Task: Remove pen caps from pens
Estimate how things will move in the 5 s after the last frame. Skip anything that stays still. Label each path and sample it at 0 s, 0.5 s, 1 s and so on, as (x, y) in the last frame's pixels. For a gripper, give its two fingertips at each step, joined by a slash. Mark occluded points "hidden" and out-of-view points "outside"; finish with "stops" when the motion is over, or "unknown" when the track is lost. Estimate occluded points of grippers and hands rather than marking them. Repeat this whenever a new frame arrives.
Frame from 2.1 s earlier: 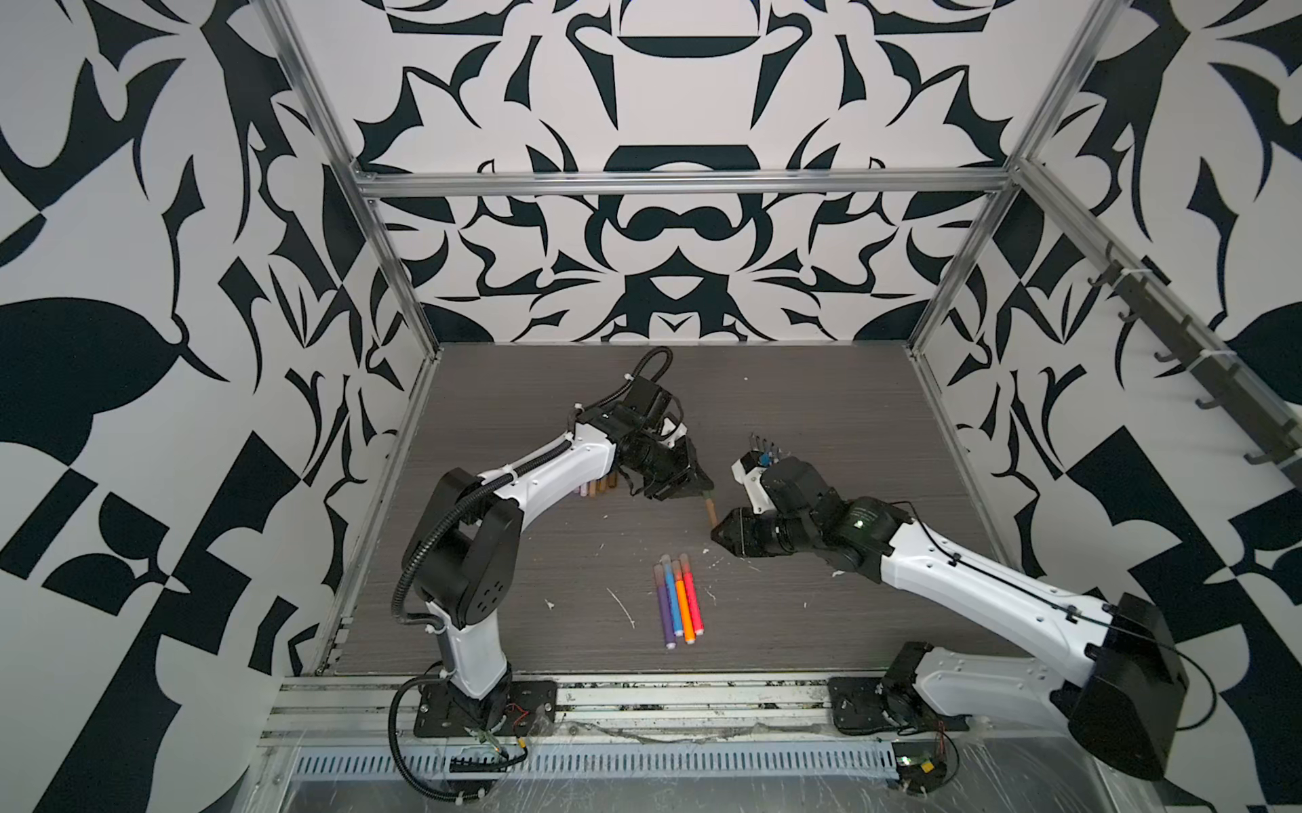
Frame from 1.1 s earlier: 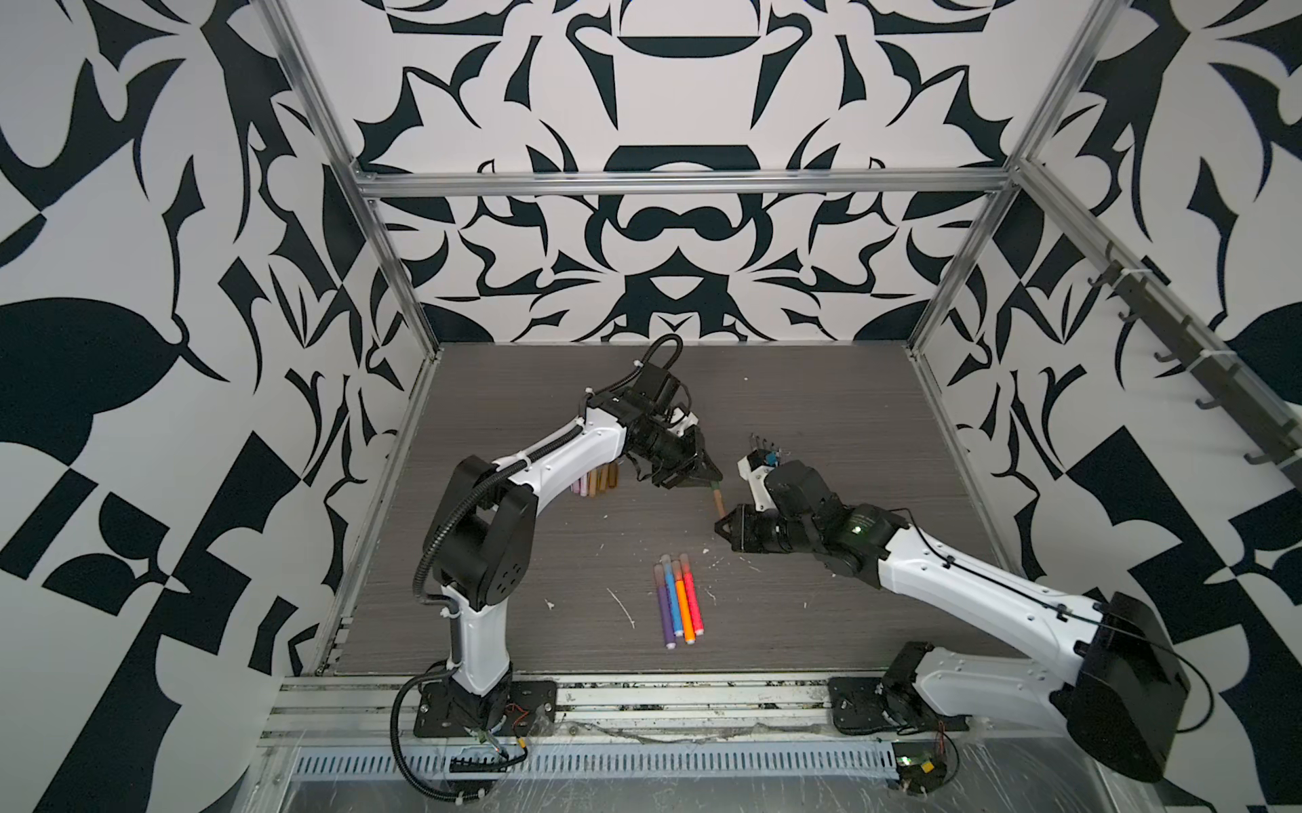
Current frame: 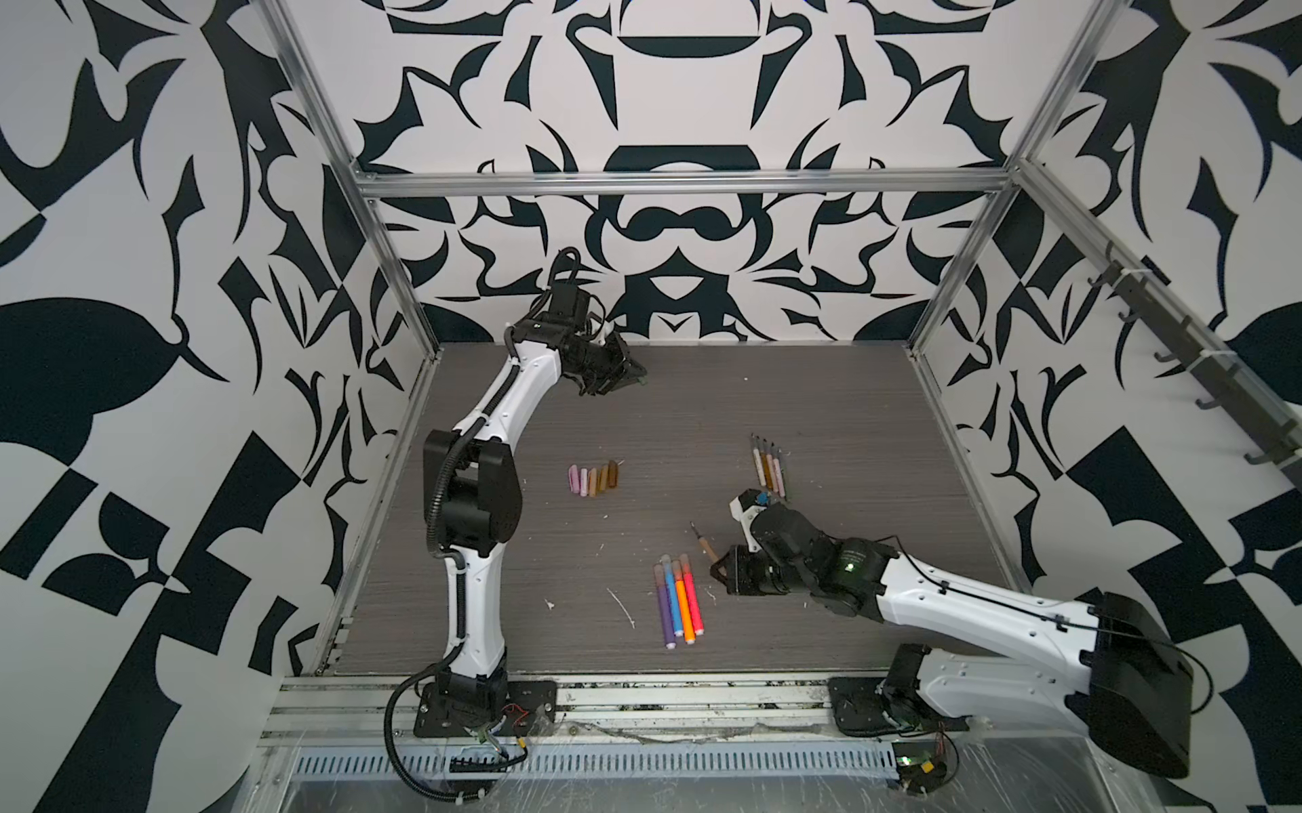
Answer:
green pen cap: (643, 374) (596, 437) (555, 474) (561, 479) stops
left gripper: (639, 378)/(647, 370) (590, 441)/(600, 433) (549, 476)/(559, 467) (555, 481)/(565, 475) (557, 484)/(567, 477) (556, 485)/(567, 473) (554, 484)/(564, 462) stops

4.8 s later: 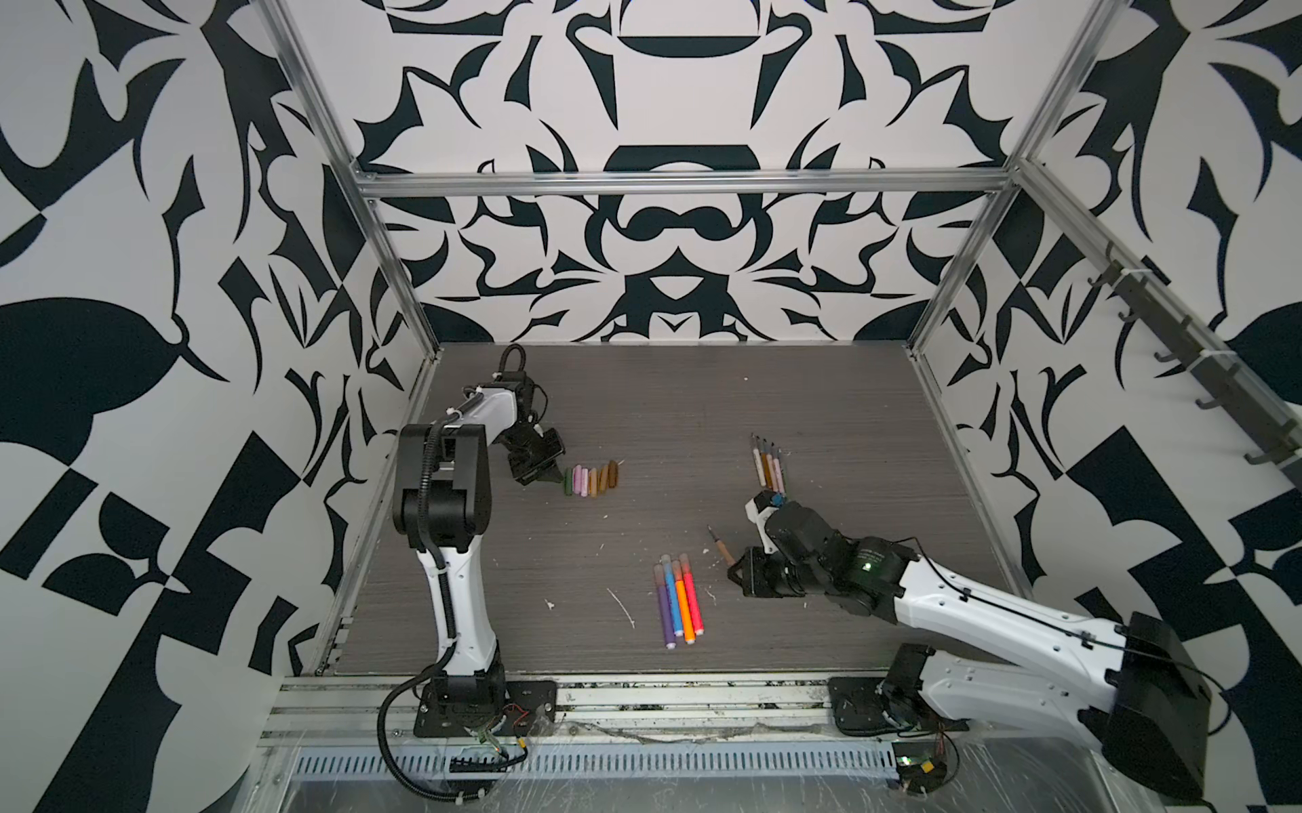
tan pen: (728, 557) (733, 555) (738, 553) (743, 551) (780, 493) (807, 457) (806, 474) (803, 477) (789, 480) (789, 480) hidden
left gripper: (559, 482)/(566, 453) (561, 482)/(566, 453) (562, 482)/(567, 453) (564, 482)/(568, 453) (555, 463)/(563, 446) stops
right gripper: (726, 575)/(736, 567) (731, 573)/(742, 566) (736, 571)/(747, 564) (740, 569)/(753, 563) (776, 507)/(787, 500) (801, 467)/(811, 459) (800, 484)/(810, 476) (799, 485)/(808, 477) (795, 490)/(804, 480) (795, 480)/(804, 470) (749, 501)/(759, 489)

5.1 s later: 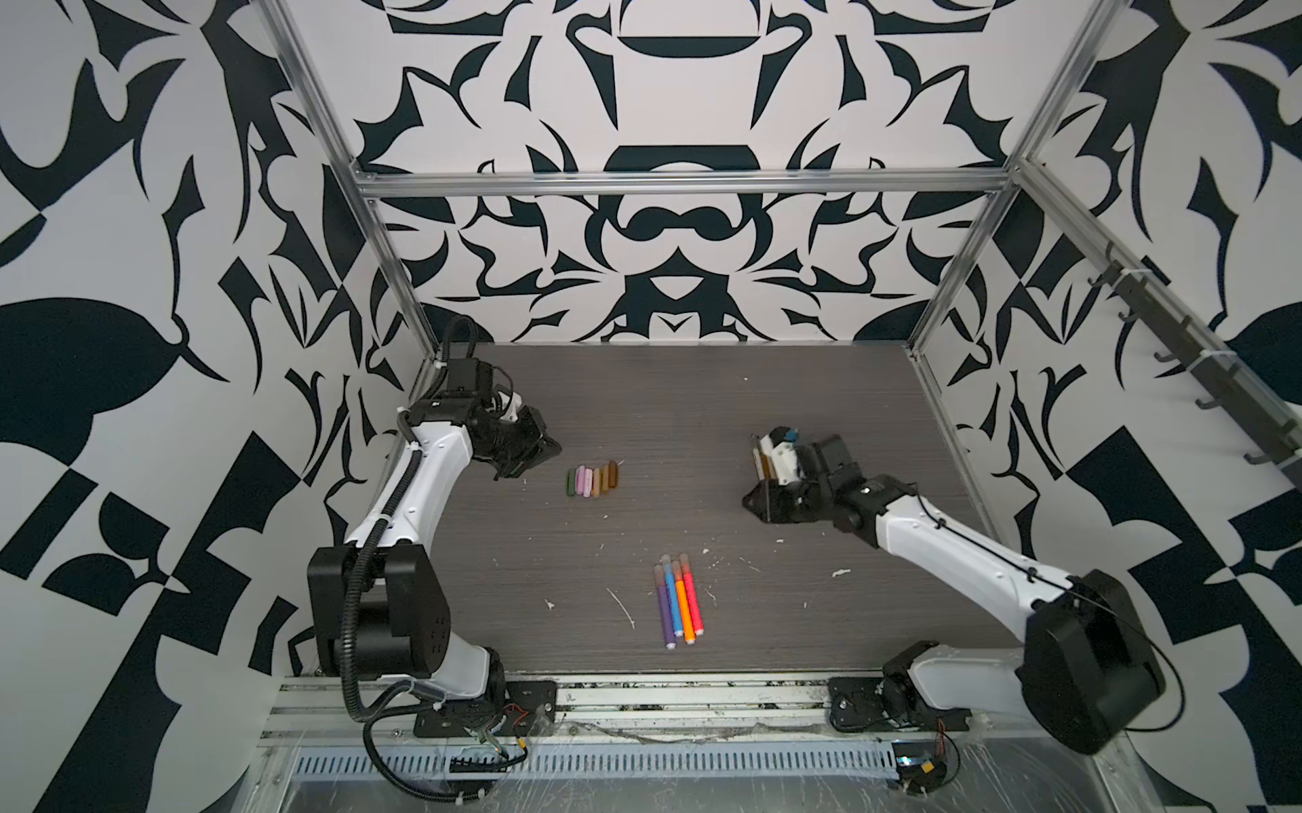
red marker: (692, 598) (692, 598) (692, 598) (692, 598) (692, 598) hidden hidden hidden hidden (722, 510) (711, 512)
translucent red marker cap: (684, 561) (684, 561) (684, 561) (684, 561) (684, 561) hidden hidden hidden hidden (716, 478) (705, 481)
left gripper: (553, 455)/(564, 447) (576, 455)/(586, 447) (576, 455)/(586, 447) (576, 455)/(586, 447) (580, 455)/(590, 447) (580, 455)/(590, 447) (581, 455)/(590, 447) (583, 455)/(592, 447) (591, 459)/(601, 449) (653, 475)/(671, 457) (679, 485)/(699, 470)
right gripper: (743, 504)/(753, 492) (702, 616)/(696, 591) (720, 581)/(716, 553) (705, 616)/(697, 591) (702, 629)/(698, 603) (696, 630)/(709, 621) (693, 629)/(709, 622) (692, 627)/(706, 622) (697, 619)/(709, 615) (717, 540)/(729, 534) (707, 531)/(719, 525)

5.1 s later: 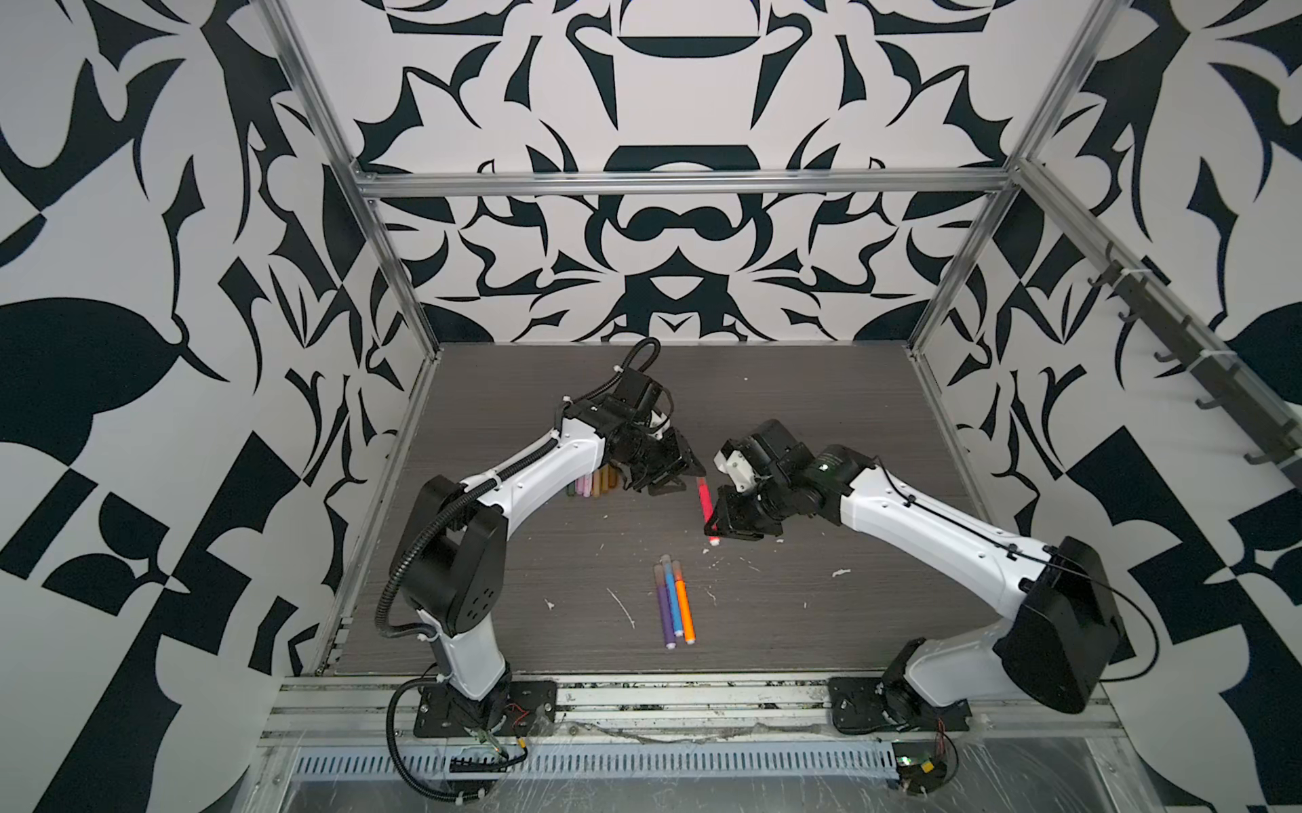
red marker: (708, 512) (704, 510) (704, 502) (710, 496) (710, 494) (707, 495) (700, 474) (692, 459) (686, 495) (703, 538) (729, 511)
translucent red marker cap: (702, 482) (696, 478) (698, 470) (704, 463) (704, 463) (701, 465) (693, 443) (684, 416) (660, 380) (614, 372) hidden
left gripper: (686, 488)/(706, 474) (690, 484)/(710, 467) (692, 474)/(706, 463) (698, 467)/(712, 461) (699, 467)/(712, 460) (697, 467)/(711, 461) (688, 447)/(703, 440) (679, 420)/(693, 412) (656, 384)/(668, 376) (607, 393)/(617, 385) (588, 479)/(601, 472)
right gripper: (704, 530)/(716, 524) (700, 530)/(712, 522) (702, 522)/(714, 516) (706, 514)/(718, 508) (702, 510)/(717, 504) (700, 510)/(715, 504) (694, 488)/(708, 482) (688, 473)/(701, 467) (686, 507)/(699, 501) (702, 549)/(715, 542) (726, 532)/(738, 527)

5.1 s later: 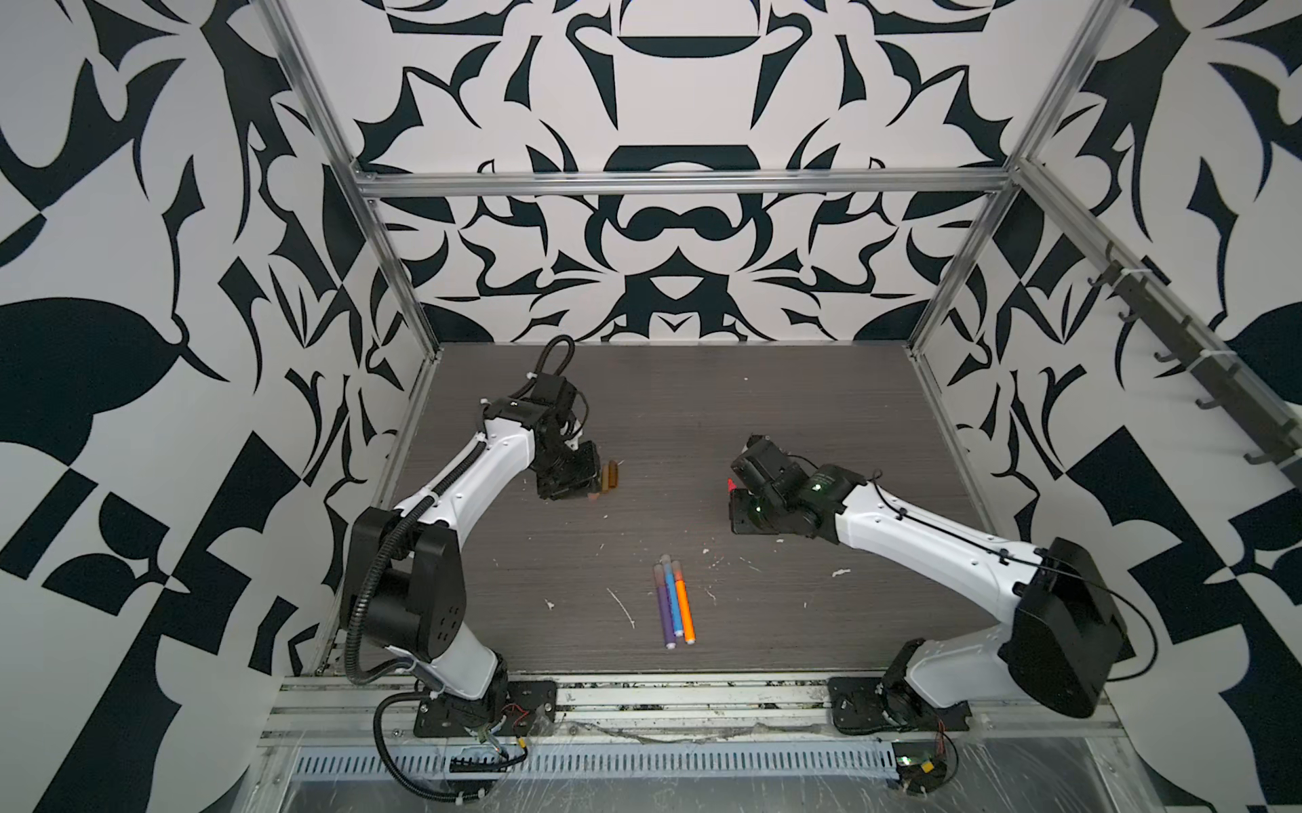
translucent red marker cap: hidden (590, 522) (594, 530) (601, 530) (608, 525) (615, 522) stops
left gripper: (584, 496)/(598, 490) (582, 524)/(598, 520) (586, 531)/(603, 528) (592, 532)/(609, 528) (600, 526)/(617, 523) (606, 522)/(626, 519) (608, 520)/(631, 516) (606, 502)/(629, 498) (611, 503)/(633, 491) (598, 514)/(619, 497) (579, 525)/(599, 507)
right gripper: (730, 528)/(743, 524) (730, 543)/(743, 539) (728, 550)/(741, 546) (723, 556)/(744, 552) (719, 555)/(748, 552) (724, 553)/(752, 551) (730, 553)/(757, 551) (698, 600)/(722, 596) (687, 621)/(713, 617) (709, 626)/(735, 621) (734, 642)/(761, 637)

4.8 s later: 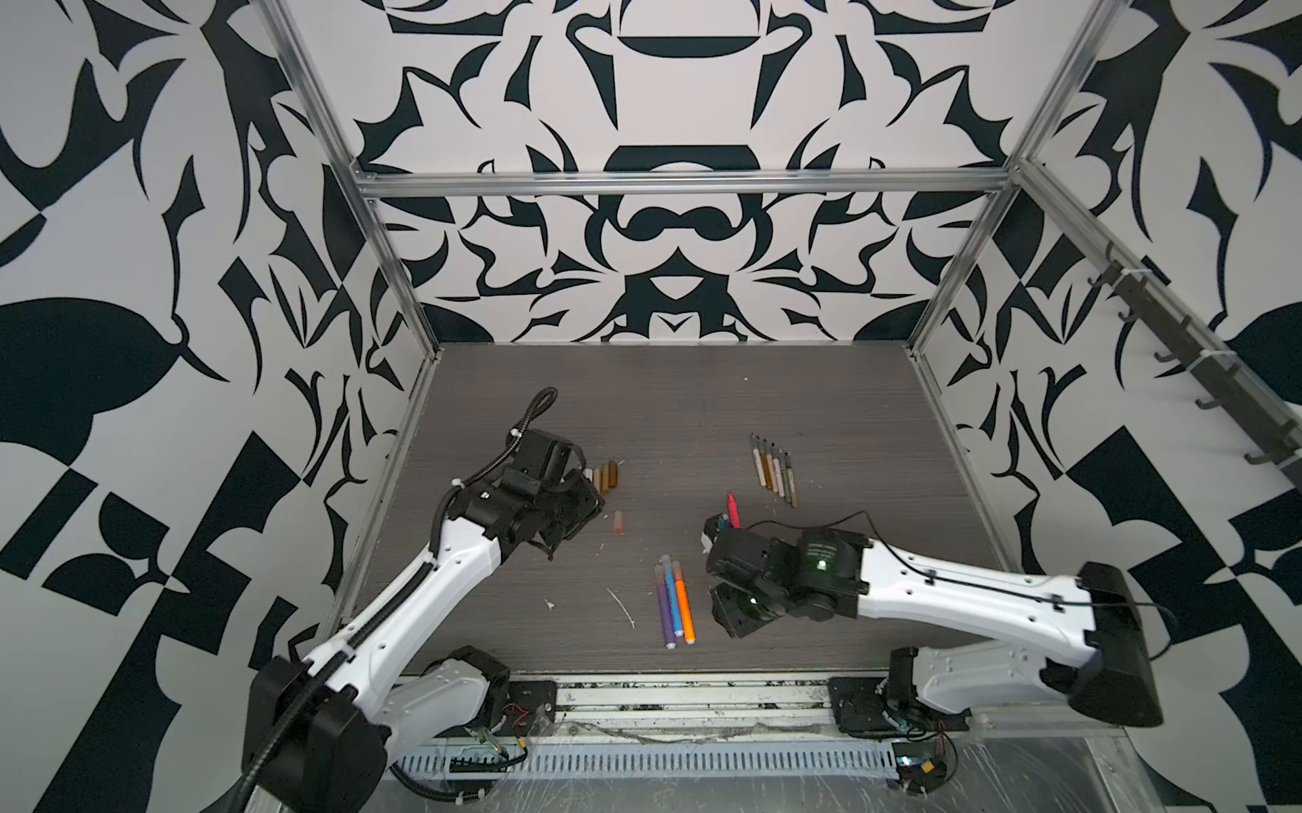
orange marker: (684, 604) (684, 604) (684, 604) (684, 604) (684, 604) (685, 603) (690, 602) (697, 599) (701, 585) (692, 543) (670, 524)
left gripper: (584, 522)/(604, 504) (572, 529)/(591, 513) (583, 532)/(599, 514) (597, 539)/(614, 522) (605, 540)/(621, 522) (608, 538)/(624, 522) (606, 537)/(622, 520) (609, 529)/(625, 513) (615, 514)/(631, 498) (631, 493)/(649, 476) (642, 483)/(663, 466)
right gripper: (728, 636)/(755, 630) (744, 651)/(770, 647) (714, 653)/(739, 647) (677, 641)/(703, 635) (671, 637)/(696, 632) (679, 633)/(696, 629) (686, 628)/(700, 626) (694, 624)/(709, 622) (699, 611)/(713, 609) (690, 570)/(704, 567) (665, 547)/(679, 543)

